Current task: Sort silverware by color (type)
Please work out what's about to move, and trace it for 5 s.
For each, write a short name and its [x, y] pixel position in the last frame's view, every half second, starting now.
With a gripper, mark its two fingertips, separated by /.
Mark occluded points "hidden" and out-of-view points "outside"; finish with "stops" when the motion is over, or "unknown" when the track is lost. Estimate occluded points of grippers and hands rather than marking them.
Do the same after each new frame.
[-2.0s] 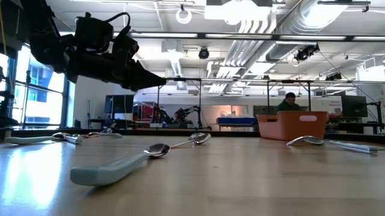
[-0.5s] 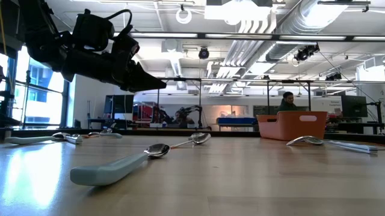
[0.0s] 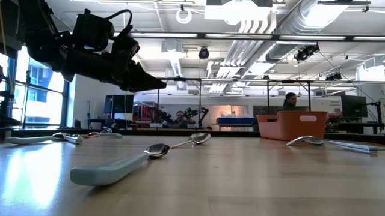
robot's left gripper: [167, 85]/[167, 85] [167, 85]/[167, 85] [166, 87]/[166, 87] [166, 88]/[166, 88] [166, 89]/[166, 89] [163, 101]/[163, 101] [176, 95]/[176, 95] [180, 89]/[181, 89] [179, 86]/[179, 86] [177, 95]/[177, 95] [134, 94]/[134, 94]
robot's right gripper: outside [339, 31]/[339, 31] [236, 49]/[236, 49] [226, 60]/[226, 60] [225, 61]/[225, 61] [225, 68]/[225, 68] [226, 68]/[226, 68] [224, 65]/[224, 65] [227, 66]/[227, 66] [221, 71]/[221, 71] [221, 75]/[221, 75]

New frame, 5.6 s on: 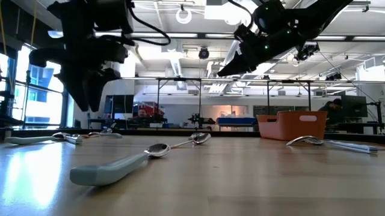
gray-handled fork: [68, 138] [68, 138] [69, 134] [70, 130] [66, 84] [24, 15] hidden hidden hidden hidden hidden
robot's left gripper: [96, 111]/[88, 111] [82, 135]/[69, 136] [78, 145]/[72, 145] [86, 134]/[85, 134] [97, 88]/[97, 88] [29, 23]/[29, 22] outside outside outside [21, 45]/[11, 38] [121, 80]/[121, 80]
robot's right gripper: [218, 74]/[218, 74] [218, 74]/[218, 74] [218, 74]/[218, 74] [218, 74]/[218, 74] [218, 74]/[218, 74] [224, 85]/[224, 85] [226, 90]/[226, 90] [223, 86]/[223, 86] [219, 79]/[219, 79] [217, 74]/[217, 74] [221, 78]/[221, 78]

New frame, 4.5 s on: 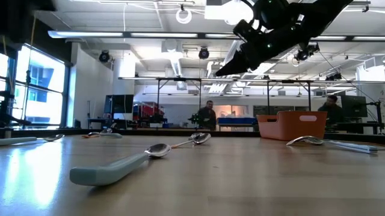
blue-gray-handled spoon: [105, 135] [105, 135] [105, 135] [105, 135] [105, 135] [107, 132] [139, 111] [203, 82] [238, 59] [244, 52] [252, 47]
robot's left gripper: [21, 45]/[11, 38] [121, 80]/[121, 80] [116, 102]/[115, 102] [117, 127]/[110, 128] [118, 136]/[111, 137] [117, 135]/[115, 135] [142, 106]/[142, 106] [206, 64]/[207, 63] [233, 32]/[234, 30] [234, 28]/[235, 26] [226, 38]/[232, 31]
robot's right gripper: [217, 74]/[217, 74] [221, 78]/[221, 78] [226, 64]/[226, 64] [231, 57]/[231, 57] [231, 59]/[231, 59] [230, 57]/[230, 57] [242, 51]/[242, 51] [255, 62]/[255, 62] [239, 49]/[245, 50] [238, 48]/[238, 48] [247, 48]/[248, 48]

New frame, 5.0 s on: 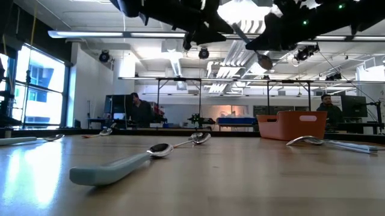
blue-gray-handled spoon: [252, 47] [279, 83] [279, 107] hidden hidden hidden hidden hidden hidden hidden hidden
robot's left gripper: [226, 38]/[232, 31] [208, 52]/[212, 45] [208, 51]/[211, 44] [206, 57]/[208, 52] [192, 66]/[193, 62] [167, 70]/[166, 66] [168, 73]/[167, 69] [173, 71]/[174, 68] [172, 79]/[173, 79] [172, 84]/[172, 84] [171, 89]/[171, 88]
robot's right gripper: [247, 48]/[248, 48] [275, 82]/[276, 82] [274, 109]/[275, 109] [282, 123]/[283, 123] [288, 102]/[292, 101] [314, 97]/[315, 97] [334, 107]/[337, 108] [337, 118]/[339, 117] [346, 135]/[342, 130] [353, 149]/[349, 144] [348, 148]/[348, 147]

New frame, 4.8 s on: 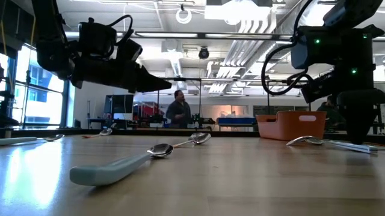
orange-handled spoon: [336, 143] [331, 121] [326, 99] [352, 63] hidden hidden hidden hidden hidden hidden hidden
robot's left gripper: [172, 86]/[172, 85] [169, 90]/[169, 90] [169, 89]/[169, 89] [169, 89]/[169, 89] [169, 89]/[169, 89] [169, 89]/[169, 89] [169, 89]/[169, 89] [169, 89]/[169, 89] [169, 91]/[168, 90] [168, 93]/[167, 93] [172, 100]/[172, 100]
robot's right gripper: [352, 148]/[351, 146] [335, 142]/[335, 141] [328, 110]/[328, 110] outside outside outside outside outside outside outside [293, 80]/[293, 80]

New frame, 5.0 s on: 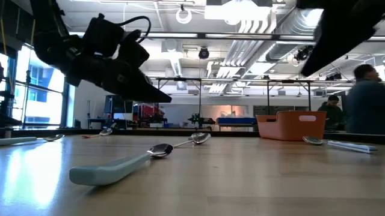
robot's left gripper: [171, 100]/[171, 100] [184, 103]/[184, 103] [187, 97]/[189, 97] [183, 98]/[189, 96] [186, 90]/[194, 88] [183, 101]/[192, 98] [190, 126]/[200, 125] [187, 140]/[194, 142] [181, 127]/[182, 127] [117, 54]/[118, 53] outside
robot's right gripper: [300, 77]/[300, 77] [244, 77]/[244, 77] [241, 80]/[241, 80] [232, 63]/[232, 63] [238, 69]/[238, 69] [241, 74]/[241, 74] stops

